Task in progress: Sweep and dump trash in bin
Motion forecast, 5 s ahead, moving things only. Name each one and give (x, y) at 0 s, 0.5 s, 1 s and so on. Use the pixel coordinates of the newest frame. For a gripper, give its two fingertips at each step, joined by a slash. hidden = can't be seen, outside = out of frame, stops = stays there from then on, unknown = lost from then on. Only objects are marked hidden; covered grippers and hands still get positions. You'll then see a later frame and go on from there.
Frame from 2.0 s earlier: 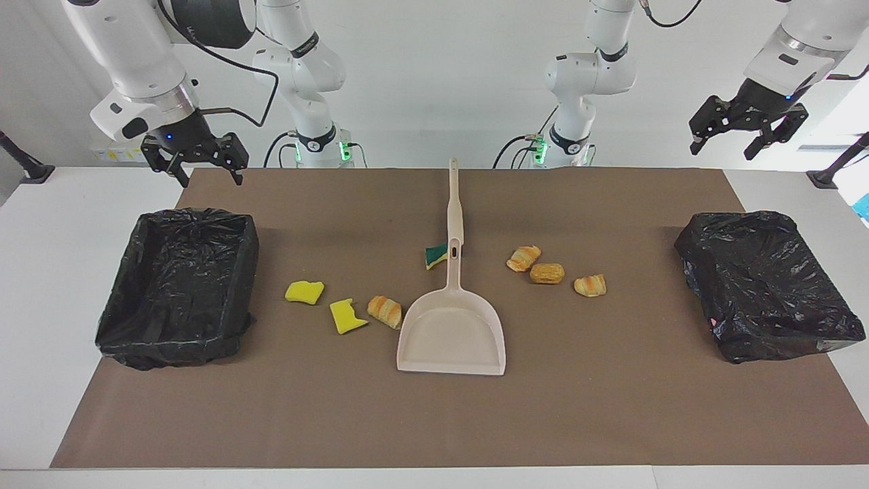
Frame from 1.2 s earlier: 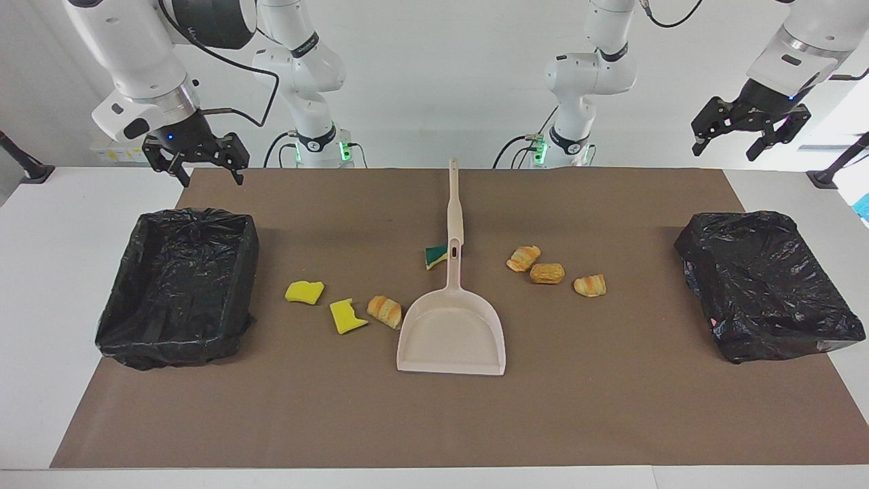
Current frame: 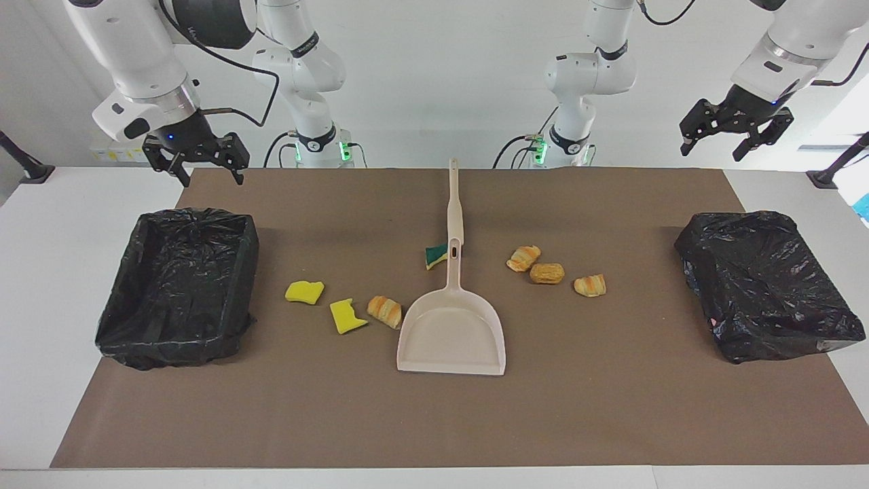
robot's left gripper: (689, 152)/(738, 156) (685, 150)/(733, 154) (682, 150)/(731, 154) (682, 150)/(731, 155) (682, 150)/(731, 155) (681, 150)/(730, 155) (641, 157)/(689, 162) (513, 171)/(554, 177) (448, 170)/(483, 175) (442, 180)/(474, 184) (441, 178)/(470, 181)
robot's right gripper: (189, 183)/(239, 182) (189, 183)/(239, 182) (192, 184)/(241, 182) (192, 183)/(241, 182) (192, 183)/(242, 182) (194, 184)/(243, 182) (201, 185)/(251, 182) (208, 192)/(256, 189) (212, 200)/(259, 197) stops

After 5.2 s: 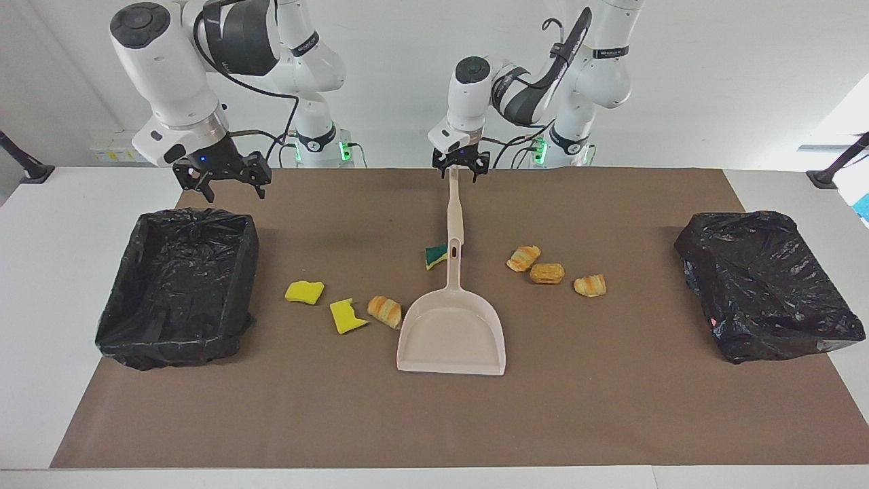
beige dustpan: (452, 326) (452, 326) (452, 326) (452, 326) (452, 326) (453, 324) (450, 324) (444, 326) (450, 325) (461, 316) (454, 290)
beige hand brush: (455, 209) (455, 209) (454, 212) (520, 245) (554, 251) (597, 261) (640, 271) (660, 274) (657, 274) (650, 273) (649, 275)
green and yellow sponge piece: (437, 255) (437, 255) (397, 263) stops
tapered croissant piece: (523, 258) (523, 258) (523, 258) (537, 254) (551, 257) stops
brown bread roll: (547, 273) (547, 273) (547, 273) (558, 274) (571, 276) stops
robot's left gripper: (443, 179)/(467, 181) (443, 180)/(462, 182) (454, 179)/(463, 179) (497, 205)/(506, 203) (528, 209)/(537, 207) (570, 215)/(580, 213) (625, 226)/(635, 225) (639, 226)/(649, 226) stops
robot's right gripper: (214, 199)/(261, 196) (216, 196)/(262, 193) (216, 197)/(263, 194) (264, 228)/(310, 224) (374, 256)/(415, 257) (424, 278)/(459, 280) (435, 278)/(463, 278) (437, 276)/(469, 275) (445, 273)/(466, 272) (444, 271)/(457, 269) (417, 241)/(428, 236)

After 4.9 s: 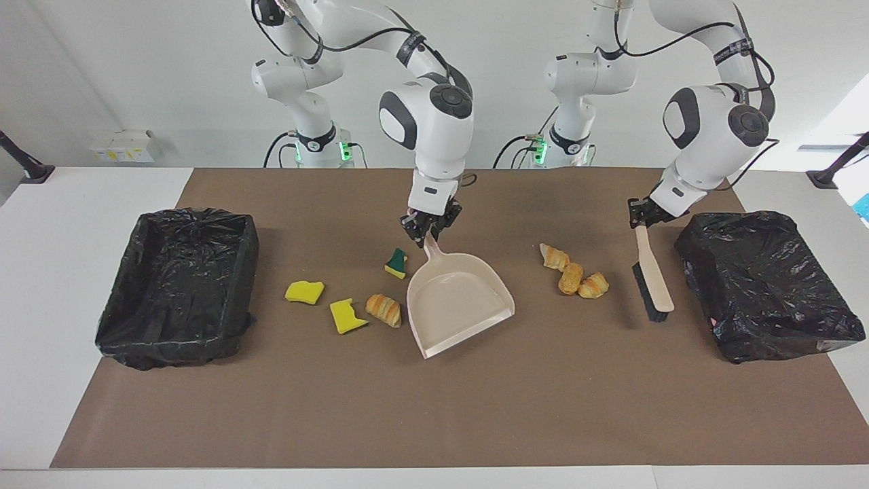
beige dustpan: (455, 295) (452, 278) (455, 273) (470, 272) (472, 273) (475, 275) (477, 276) (461, 276) (437, 276) (381, 271) (240, 260)
beige hand brush: (650, 274) (646, 276) (632, 272) (592, 258) (550, 253) (509, 250) (502, 251) (522, 239) (538, 222) (515, 208) (476, 192)
tapered croissant piece: (554, 257) (554, 257) (554, 257) (549, 256) (530, 253) (513, 248) (503, 248) (486, 249) (464, 248) (413, 242) (288, 232)
brown bread roll: (570, 278) (570, 278) (570, 278) (556, 276) (515, 273) (477, 269) (464, 268) (449, 268) (424, 268) (368, 263) (232, 249)
rounded striped bread piece: (593, 285) (593, 285) (592, 285) (577, 286) (537, 288) (492, 288) (478, 288) (463, 289) (440, 289) (385, 285) (247, 275)
robot's left gripper: (634, 226)/(644, 226) (629, 229)/(639, 229) (617, 225)/(627, 225) (571, 218)/(580, 217) (523, 214)/(532, 213) (490, 205)/(499, 206) (487, 208)/(496, 209) (524, 192)/(534, 191) (518, 179)/(527, 178) (480, 161)/(489, 160) (464, 157)/(473, 157)
robot's right gripper: (421, 248)/(433, 244) (402, 246)/(409, 237) (411, 256)/(413, 246) (421, 264)/(423, 253) (424, 268)/(426, 258) (426, 272)/(426, 261) (426, 272)/(427, 261) (420, 271)/(421, 260) (374, 271)/(376, 260) (292, 256)/(296, 244) (172, 246)/(179, 233)

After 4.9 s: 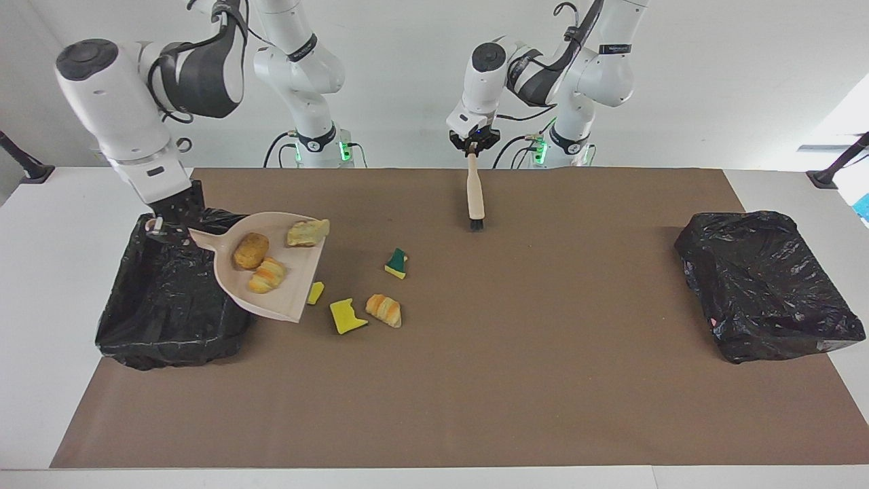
beige dustpan: (261, 261) (165, 257) (119, 259) (106, 260) (76, 240) (87, 233) (163, 254) (252, 277) (361, 305) (407, 310) (459, 325)
tapered croissant piece: (307, 232) (222, 233) (203, 250) (220, 266) (223, 268) (223, 268) hidden hidden (223, 268) stops
brown bread roll: (250, 250) (167, 245) (144, 250) (178, 263) (197, 269) (197, 269) hidden hidden (197, 269) stops
rounded striped bread piece: (266, 276) (176, 272) (149, 277) (184, 289) (204, 295) (204, 295) hidden hidden (204, 295) stops
robot's left gripper: (464, 156)/(472, 156) (466, 159)/(474, 159) (455, 172)/(480, 170) (475, 222)/(511, 219) (569, 210)/(613, 208) (639, 177)/(686, 178) (654, 165)/(702, 167) (658, 163)/(707, 167) stops
robot's right gripper: (193, 248)/(200, 236) (94, 230)/(104, 218) (35, 235)/(43, 222) (27, 236)/(32, 221) outside (23, 207)/(30, 194) (109, 225)/(121, 214) (236, 230)/(251, 223) (346, 250)/(360, 247) (428, 256)/(443, 256) (483, 275)/(497, 274)

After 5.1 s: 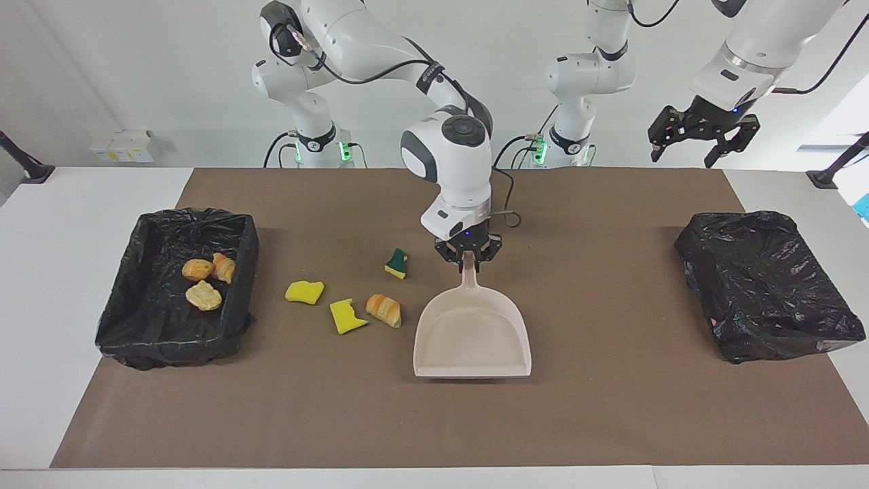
beige dustpan: (471, 329) (498, 329) stops
robot's left gripper: (655, 157)/(706, 161) (654, 155)/(704, 160) (659, 155)/(709, 160) (660, 155)/(710, 160) (657, 156)/(707, 161) (593, 198)/(640, 203) (531, 250)/(574, 252) (496, 278)/(535, 280) (488, 279)/(526, 282) (489, 280)/(524, 283) (488, 278)/(517, 281)
robot's right gripper: (490, 276)/(503, 276) (481, 278)/(515, 278) (432, 276)/(475, 276) (343, 285)/(390, 278) (263, 283)/(313, 272) (190, 260)/(245, 250) (166, 231)/(222, 225) (178, 206)/(229, 205) (187, 202)/(238, 202) (187, 202)/(239, 202) (182, 197)/(234, 196)

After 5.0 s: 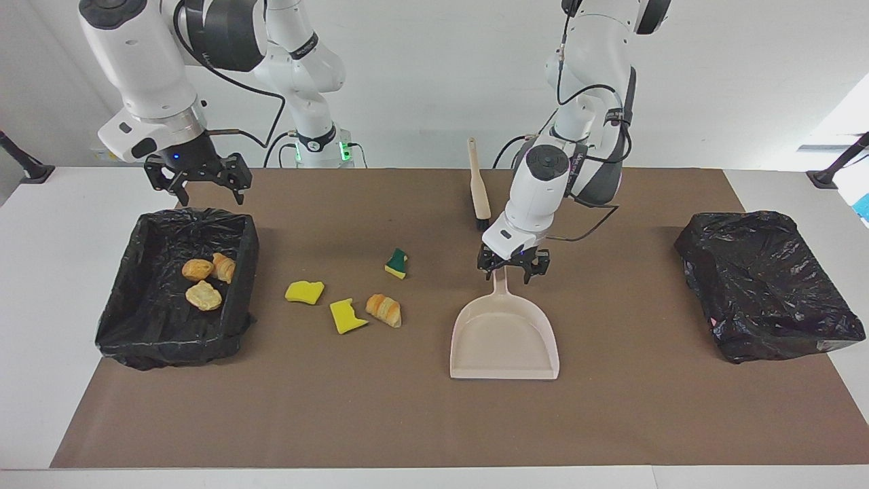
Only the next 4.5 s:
beige dustpan: (504, 331) (503, 332) (510, 328) (532, 318) (549, 298) (566, 292) (573, 292) (530, 295) (510, 291) (506, 287)
robot's left gripper: (487, 278)/(518, 281) (494, 279)/(508, 280) (503, 273)/(515, 276) (556, 267)/(568, 274) (597, 258)/(606, 268) (621, 258)/(628, 270) (612, 277)/(617, 289) (570, 273)/(573, 285) (559, 273)/(562, 285) (557, 270)/(560, 281)
robot's right gripper: (183, 198)/(235, 197) (190, 191)/(241, 189) (195, 189)/(246, 186) (222, 186)/(271, 181) (259, 184)/(304, 176) (323, 180)/(365, 174) (390, 179)/(428, 176) (435, 169)/(469, 166) (457, 165)/(487, 163) (460, 166)/(481, 165)

